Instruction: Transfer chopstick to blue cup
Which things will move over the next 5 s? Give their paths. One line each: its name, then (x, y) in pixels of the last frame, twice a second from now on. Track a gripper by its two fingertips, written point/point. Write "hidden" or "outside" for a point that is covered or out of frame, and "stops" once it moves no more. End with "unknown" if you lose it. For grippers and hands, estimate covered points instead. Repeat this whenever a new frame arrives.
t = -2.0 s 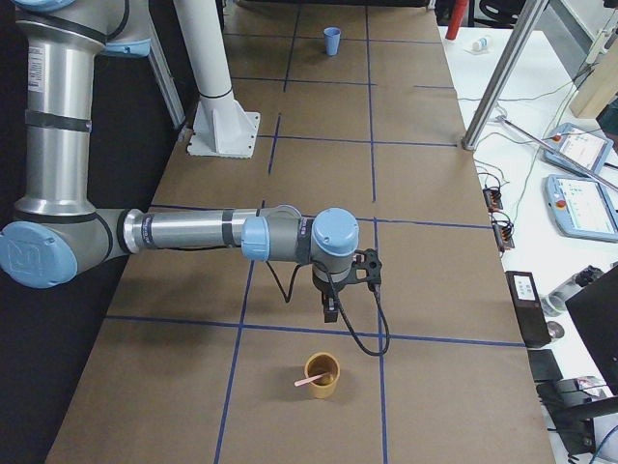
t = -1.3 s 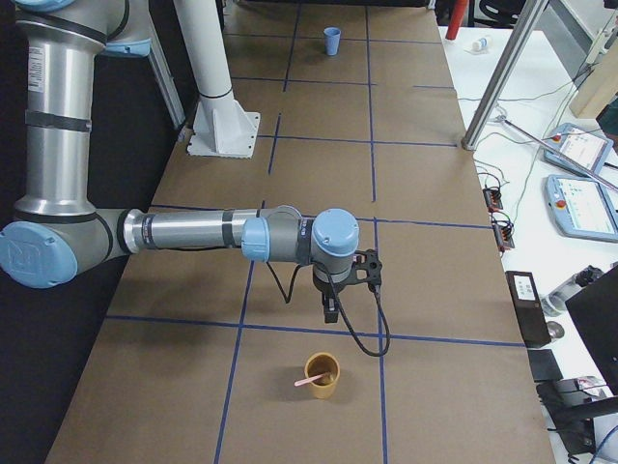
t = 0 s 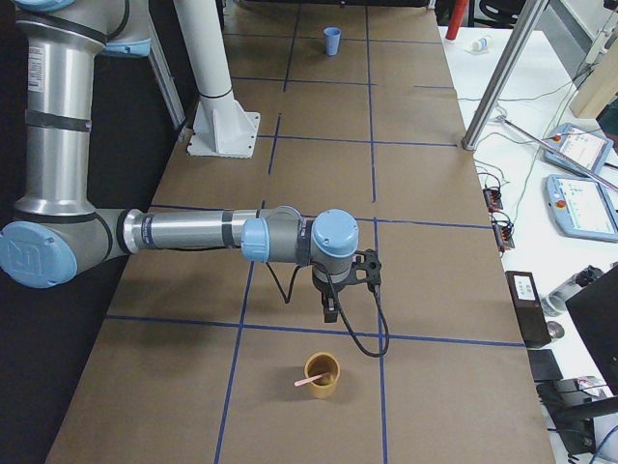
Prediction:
blue cup: (332, 41) (332, 41) (332, 41) (332, 41) (334, 43) (340, 56) (347, 79) (331, 110) (327, 123) stops
robot's left gripper: outside/(339, 8) (339, 12)/(337, 20) (335, 20)/(333, 29) (332, 27)/(330, 35) (331, 33)/(331, 35) (343, 39)/(343, 40) (341, 72)/(342, 72) (327, 105)/(327, 105) (323, 115)/(324, 116) (323, 117)/(323, 118) (324, 118)/(324, 121)
robot's right gripper: (326, 281)/(329, 315) (325, 280)/(327, 314) (324, 276)/(326, 310) (325, 274)/(326, 308) (325, 272)/(326, 306) (325, 270)/(326, 304) (326, 269)/(327, 303) stops

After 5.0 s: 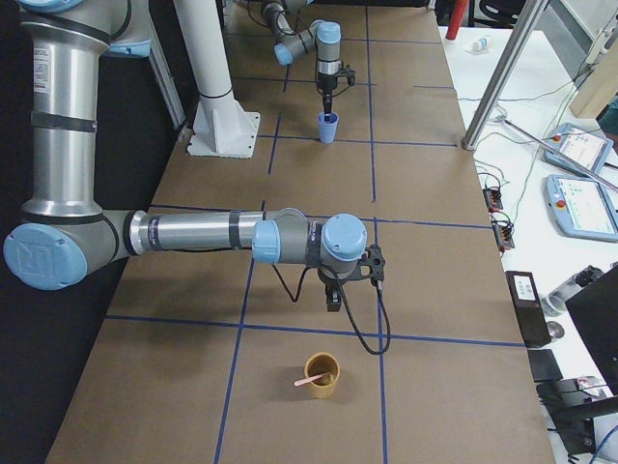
pink chopstick: (311, 379) (311, 379) (311, 379) (311, 379) (311, 379) (315, 365) (320, 348) (326, 331) (341, 271) (356, 211) (348, 149)
tan cup: (322, 375) (322, 375) (322, 375) (322, 375) (322, 375) (329, 372) (338, 369) (348, 365) stops
robot's left gripper: (324, 117)/(325, 121) (326, 109)/(329, 116) (329, 104)/(332, 112) (330, 104)/(332, 111) (329, 103)/(332, 111) (329, 102)/(332, 109) (329, 102)/(331, 109) (329, 102)/(331, 109) (329, 102)/(332, 109) (332, 100)/(335, 107) (347, 87)/(350, 95)
robot's right gripper: (329, 268)/(331, 302) (327, 292)/(336, 325) (314, 336)/(331, 371) (301, 354)/(317, 387) (300, 367)/(312, 391) (308, 381)/(310, 384) (316, 371)/(317, 374) (318, 328)/(319, 331) (327, 276)/(329, 279) (345, 203)/(346, 207) (345, 132)/(345, 135)

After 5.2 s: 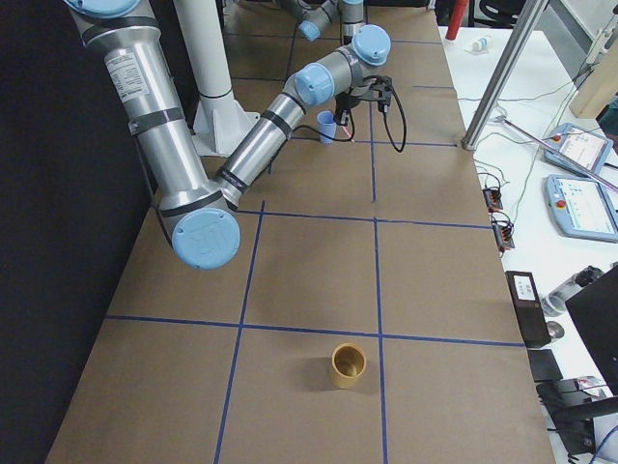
pink chopstick: (343, 128) (336, 115) (329, 103) (325, 102) (323, 111) (318, 116) stops
robot's left gripper: (351, 79)/(353, 86) (352, 62)/(354, 68) (352, 60)/(353, 67) (352, 60)/(353, 67) (352, 60)/(353, 67) (350, 55)/(351, 62) (350, 31)/(345, 39) (351, 9)/(345, 18) stops
robot's right gripper: (337, 117)/(337, 120) (319, 89)/(319, 91) (320, 84)/(320, 86) (319, 92)/(319, 94) (320, 99)/(318, 102) (336, 94)/(329, 111) (362, 137)/(357, 162) (358, 213)/(362, 240) (340, 254)/(347, 285) (335, 260)/(342, 292) (335, 260)/(343, 291)

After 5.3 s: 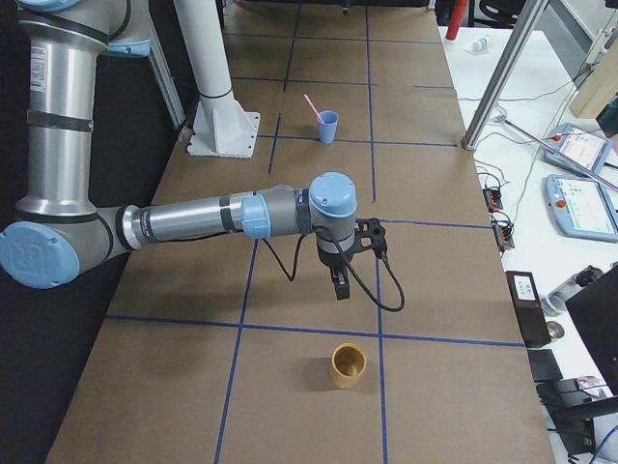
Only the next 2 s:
robot's left gripper: (348, 7)/(343, 15) outside/(345, 5) outside outside outside
robot's right gripper: (334, 263)/(341, 295) (333, 274)/(339, 307) stops

